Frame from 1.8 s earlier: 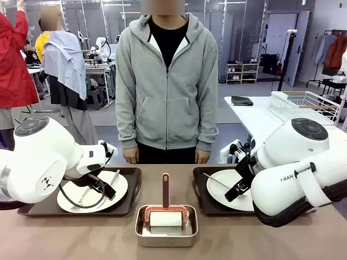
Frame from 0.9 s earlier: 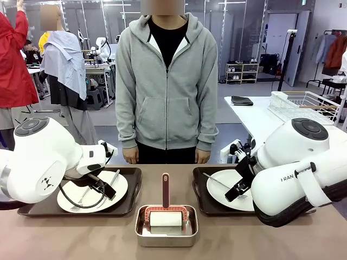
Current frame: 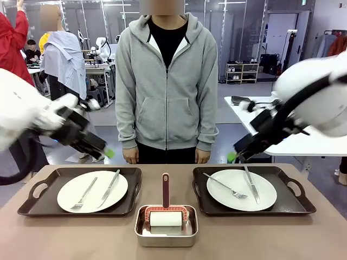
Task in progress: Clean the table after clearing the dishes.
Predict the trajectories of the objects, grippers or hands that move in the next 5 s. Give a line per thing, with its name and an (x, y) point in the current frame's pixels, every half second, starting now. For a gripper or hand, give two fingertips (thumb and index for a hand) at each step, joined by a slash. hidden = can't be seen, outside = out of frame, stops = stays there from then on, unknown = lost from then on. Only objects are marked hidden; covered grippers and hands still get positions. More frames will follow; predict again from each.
dark brown tray: (250, 191) (250, 191) (250, 191) (250, 191) (250, 191) (250, 191) (243, 186) (227, 172) (227, 147) (242, 129) hidden
white plate: (241, 190) (241, 190) (241, 190) (241, 190) (241, 190) (241, 190) (236, 185) (223, 172) (224, 146) (240, 129) hidden
silver fork: (227, 187) (227, 187) (227, 187) (227, 187) (227, 187) (227, 187) (222, 183) (213, 173) (219, 149) (237, 132) hidden
silver knife: (252, 185) (252, 185) (252, 185) (252, 185) (252, 185) (252, 185) (245, 179) (229, 165) (222, 140) (238, 126) hidden
hand on the left: (138, 161)/(134, 164) (137, 161)/(134, 164) (136, 161)/(132, 165) (142, 161)/(139, 165) (160, 163)/(158, 168) (187, 170)/(185, 178) (193, 174)/(190, 185) (189, 171)/(186, 181) (210, 146)/(209, 159) (235, 129)/(234, 140) outside
hand on the right: (196, 161)/(199, 164) (196, 161)/(198, 164) (194, 161)/(196, 164) (196, 158)/(198, 162) (226, 156)/(229, 161) (276, 164)/(282, 168) (273, 171)/(280, 171) (245, 153)/(250, 152) (222, 131)/(226, 130) (227, 117)/(230, 116) outside
robot's left gripper: (112, 158)/(100, 157) (40, 135)/(41, 150) outside outside stops
robot's right gripper: (244, 158)/(229, 159) (293, 150)/(289, 132) outside outside outside outside outside outside outside (320, 129)/(316, 115) (242, 140)/(235, 148)

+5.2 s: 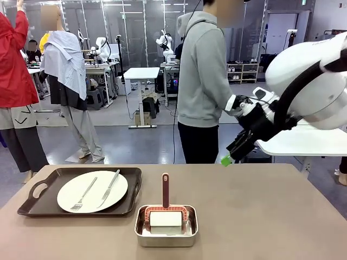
pink lint roller: (166, 207) (166, 207) (166, 207) (166, 207) (166, 207) (166, 207) (166, 207) (166, 207) (166, 207) (166, 208) (166, 194)
hand on the left: outside outside (266, 110)/(264, 115) (264, 111)/(261, 115) (264, 111)/(259, 115) outside outside outside outside outside (256, 107)/(259, 109)
robot's right gripper: (230, 150)/(224, 162) (231, 149)/(226, 161) (224, 146)/(222, 160) (180, 139)/(187, 154) (168, 152)/(172, 166) (170, 164)/(172, 178) (166, 176)/(168, 190) (164, 185)/(165, 198) (165, 194)/(166, 197) (165, 194)/(166, 197) (166, 182)/(166, 185)

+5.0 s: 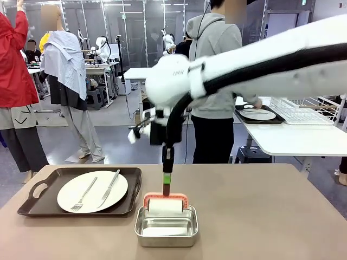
pink lint roller: (166, 194) (202, 176) (211, 175) (213, 179) (215, 183) (216, 189) (229, 195) (265, 196) (300, 197) (318, 188) (321, 177)
dark gray cloth: hidden hidden hidden hidden hidden hidden (239, 95) (241, 90) (242, 87) hidden (252, 89)
hand on the left: (256, 107)/(259, 109) outside outside outside outside outside (269, 80)/(270, 85) (278, 86)/(277, 92) (284, 94)/(281, 100) (274, 110)/(273, 115) (265, 109)/(266, 115)
robot's right gripper: (166, 182)/(166, 185) (204, 156)/(201, 157) (228, 173)/(223, 172) (228, 169)/(224, 168) (225, 171)/(221, 169) (225, 179)/(221, 177) (237, 185)/(233, 182) (274, 185)/(270, 182) (311, 186)/(306, 184) (327, 175)/(321, 173) (334, 166)/(327, 165)

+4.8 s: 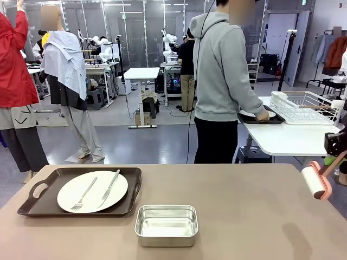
pink lint roller: (322, 176) (321, 178) (320, 179) (320, 179) (270, 143) (185, 161) (179, 175) (174, 189) (169, 202) (169, 207) (169, 207)
white plate: (258, 113) (260, 105) (263, 98) (269, 94) (269, 89) hidden hidden hidden hidden hidden hidden
dark gray cloth: (250, 88) (256, 90) (261, 90) (260, 87) (274, 79) hidden hidden hidden hidden hidden (250, 116)
hand on the left: (266, 114)/(268, 120) (264, 101)/(264, 108) (263, 91)/(262, 99) (267, 93)/(265, 98) (267, 89)/(265, 94) outside outside outside outside outside (261, 116)/(260, 120)
hand on the right: outside outside (256, 90)/(262, 89) (255, 84)/(260, 82) outside outside outside outside outside outside outside
robot's right gripper: (333, 164)/(326, 163) (332, 169)/(326, 168) (332, 168)/(325, 166) (332, 168)/(325, 166) (283, 135)/(279, 136) (194, 146)/(193, 150) (166, 181)/(168, 186) (166, 179)/(168, 184) (167, 189)/(168, 194) (167, 194)/(167, 198) (169, 186)/(168, 199)

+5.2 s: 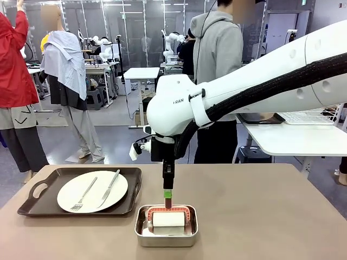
dark gray cloth: (250, 116) hidden hidden hidden (243, 103) stops
hand on the left: (261, 116)/(260, 120) (250, 122)/(248, 125) (239, 127)/(235, 129) (228, 132)/(222, 134) (232, 128)/(226, 130) (223, 129)/(216, 131) (166, 140)/(162, 143) (140, 143)/(138, 147) (132, 150)/(130, 154) (95, 154)/(92, 158) (65, 161)/(59, 164)
hand on the right: outside outside outside outside outside outside (211, 135)/(213, 139) (201, 143)/(202, 147) (195, 154)/(195, 158) (172, 156)/(171, 163) (155, 165)/(156, 173)
robot's right gripper: (168, 183)/(167, 197) (169, 181)/(168, 195) (168, 182)/(167, 195) (168, 181)/(167, 194) (225, 147)/(219, 143) (342, 174)/(342, 156) outside outside stops

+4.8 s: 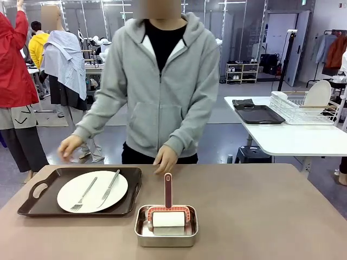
dark brown tray: (84, 192) (96, 187) (123, 176) (197, 143) (230, 125) (256, 111) (258, 112) stops
white plate: (93, 192) (105, 186) (130, 173) (200, 140) (227, 121) (250, 106) (253, 109) (257, 112) stops
silver fork: (84, 195) (98, 189) (125, 177) (193, 146) hidden hidden hidden hidden (257, 112) stops
silver knife: (109, 189) (119, 183) (141, 171) (202, 137) (228, 119) (249, 105) hidden hidden (256, 110) stops
hand on the left: (66, 156)/(61, 159) (63, 169)/(57, 172) (82, 174)/(77, 178) (175, 148)/(175, 156) (226, 130)/(224, 137) (267, 115)/(263, 121) (270, 114)/(266, 120) (273, 114)/(269, 120) (261, 117)/(258, 122) (259, 114)/(259, 118) (255, 113)/(259, 115)
hand on the right: (155, 164)/(155, 173) (155, 166)/(157, 173) (165, 161)/(170, 165) (207, 130)/(211, 131) outside outside outside outside (241, 97)/(244, 99) (240, 100)/(243, 102) (237, 102)/(241, 104)
robot's left gripper: outside outside outside outside (58, 110)/(48, 118) (116, 189)/(114, 173) (113, 184)/(111, 170) (124, 180)/(125, 165) (160, 166)/(162, 153) (170, 174)/(169, 164) (171, 183)/(170, 173)

